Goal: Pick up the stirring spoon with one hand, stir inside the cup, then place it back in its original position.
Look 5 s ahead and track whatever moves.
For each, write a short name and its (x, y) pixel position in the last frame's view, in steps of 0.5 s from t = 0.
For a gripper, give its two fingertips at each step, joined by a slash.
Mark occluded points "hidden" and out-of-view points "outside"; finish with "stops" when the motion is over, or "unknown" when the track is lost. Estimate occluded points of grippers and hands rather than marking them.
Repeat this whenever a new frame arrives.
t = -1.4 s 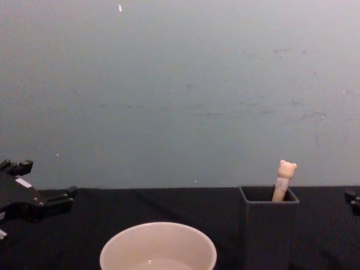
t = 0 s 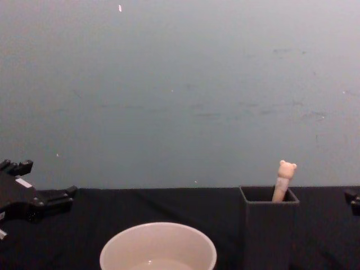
metal spoon with pink bear handle: (271, 218) (271, 218) (271, 218) (271, 218) (271, 218) (271, 218) (271, 218) (271, 218) (271, 218) (271, 212) (271, 203)
robot's right gripper: (352, 196)/outside (352, 196)/outside (350, 193)/outside (325, 174)/outside (295, 183)/(319, 165) (272, 179)/(294, 163) (262, 182)/(284, 167) (261, 184)/(284, 168) (264, 180)/(279, 169) (272, 176)/(277, 173) (270, 177)/(275, 173)

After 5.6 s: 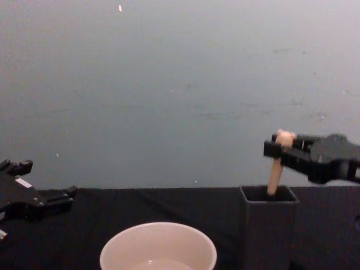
metal spoon with pink bear handle: (271, 191) (247, 175) (224, 160) (200, 144) (176, 193) (161, 222) (170, 221) (189, 223) (167, 238) (158, 231) (170, 220)
robot's right gripper: (270, 146)/(275, 141) (278, 93)/(285, 88) (261, 54)/(268, 50) (200, 95)/(207, 89) (166, 152)/(172, 144) (151, 184)/(157, 175) (160, 182)/(166, 173) (180, 182)/(186, 174) (158, 202)/(164, 192) (142, 190)/(148, 181) (159, 180)/(165, 172)

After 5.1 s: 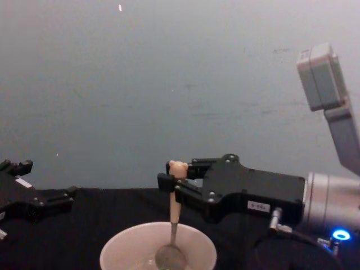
metal spoon with pink bear handle: (174, 218) (190, 226) (170, 240) (161, 222) (172, 213) (179, 221) (173, 235) (159, 230) (171, 220) (188, 225) (176, 238)
robot's right gripper: (164, 179)/(170, 171) (180, 186)/(185, 177) (161, 195)/(167, 186) (144, 183)/(151, 174) (164, 172)/(170, 164) (178, 175)/(185, 168) (166, 192)/(173, 183) (140, 190)/(147, 182) (162, 179)/(169, 171) (182, 180)/(188, 173) (173, 201)/(179, 192)

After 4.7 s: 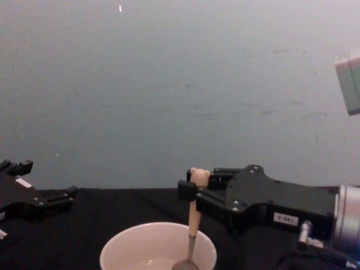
metal spoon with pink bear handle: (193, 229) (165, 244) (158, 234) (164, 218) (179, 194) (214, 136) (254, 116) (272, 123) (273, 141) (271, 183) (270, 209)
robot's right gripper: (184, 187)/(190, 179) (158, 204)/(165, 195) (138, 189)/(146, 181) (157, 179)/(164, 172) (169, 157)/(176, 150) (205, 89)/(212, 84) (254, 67)/(261, 62) (272, 76)/(278, 70) (270, 93)/(276, 87) (263, 141)/(269, 135) (261, 168)/(267, 162)

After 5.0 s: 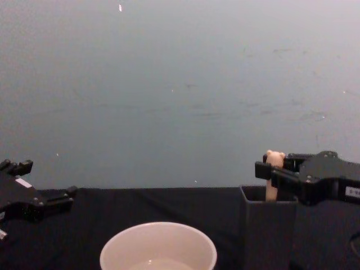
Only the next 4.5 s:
metal spoon with pink bear handle: (270, 209) (269, 216) stops
robot's right gripper: (261, 168)/(267, 162) (259, 176)/(265, 171) (255, 177)/(266, 167) (249, 182)/(272, 162) (251, 157)/(280, 136) (300, 126)/(341, 113) (298, 185)/(338, 173) stops

